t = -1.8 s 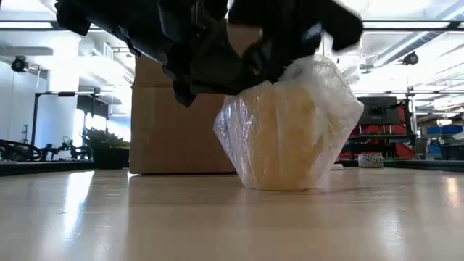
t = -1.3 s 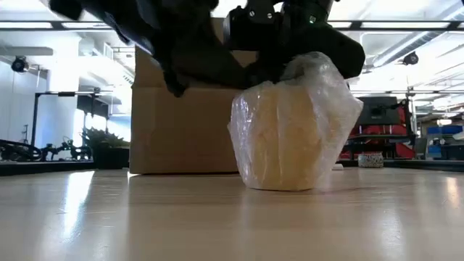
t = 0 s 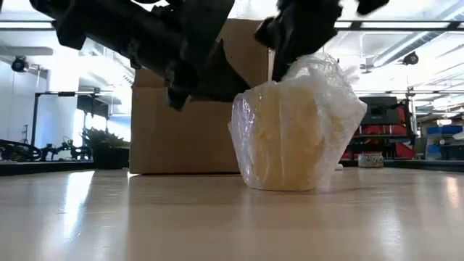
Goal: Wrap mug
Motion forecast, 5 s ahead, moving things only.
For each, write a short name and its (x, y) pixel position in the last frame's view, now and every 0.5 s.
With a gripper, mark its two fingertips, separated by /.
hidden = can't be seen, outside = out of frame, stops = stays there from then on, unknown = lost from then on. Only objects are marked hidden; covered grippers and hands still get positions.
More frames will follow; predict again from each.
clear bubble wrap: (294, 124) (294, 125) (293, 126) (290, 128) (291, 126) (293, 125) (292, 126) (287, 130) (283, 132) (285, 128) (287, 127)
right gripper: (280, 84)/(274, 81) (282, 87)/(276, 85) (283, 91)/(277, 88) (283, 99)/(277, 96) (273, 73)/(268, 70) (278, 93)/(273, 90) (286, 71)/(281, 68) (281, 97)/(276, 94) (275, 99)/(269, 96) (276, 78)/(270, 74) (297, 55)/(284, 51)

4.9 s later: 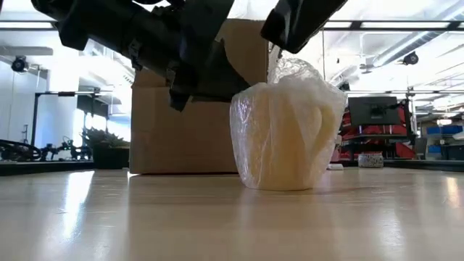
yellow mug: (283, 137) (283, 137) (283, 137) (283, 137) (283, 137) (288, 137) (297, 113) (306, 16) hidden hidden hidden
clear bubble wrap: (286, 127) (287, 128) (287, 129) (285, 133) (283, 136) (285, 136) (291, 112) (297, 16) hidden hidden hidden
left gripper: (257, 99)/(253, 96) (257, 99)/(253, 96) (257, 99)/(253, 96) (257, 99)/(253, 96) (257, 99)/(253, 96) (254, 80)/(250, 77) (228, 52)/(224, 49) (150, 36)/(144, 35) (192, 43)/(188, 41) (190, 74)/(185, 77) (190, 77)/(185, 83)
right gripper: (294, 52)/(284, 46) (308, 67)/(285, 72) (308, 74)/(284, 81) (300, 88)/(281, 90) (289, 107)/(279, 102) (293, 113)/(288, 106) (307, 90)/(302, 84) (315, 0)/(308, 0) outside (214, 73)/(209, 70) (199, 93)/(194, 89)

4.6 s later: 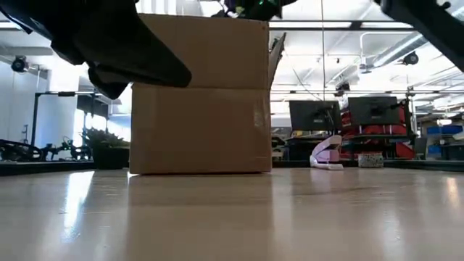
left gripper: (189, 80)/(185, 84) (190, 77)/(186, 83) (191, 75)/(186, 81) (164, 58)/(159, 62) (137, 40)/(133, 44) (123, 50)/(119, 53) (117, 55)/(114, 59) (118, 64)/(115, 68) stops
right gripper: (214, 73)/(209, 70) (196, 98)/(191, 94) (209, 71)/(193, 67) (260, 58)/(253, 52) (311, 46)/(312, 37) (342, 43)/(356, 16) (356, 33)/(369, 10) (370, 37)/(380, 25) (370, 58)/(378, 48) (368, 66)/(373, 58) (368, 66)/(374, 58)

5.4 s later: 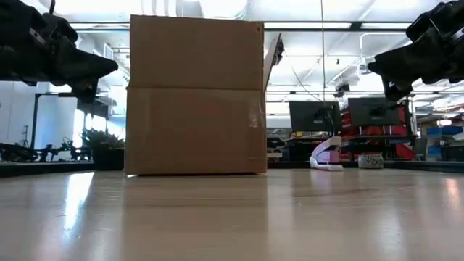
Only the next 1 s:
left gripper: (117, 65)/(115, 69) (119, 72)/(116, 76) (121, 83)/(118, 88)

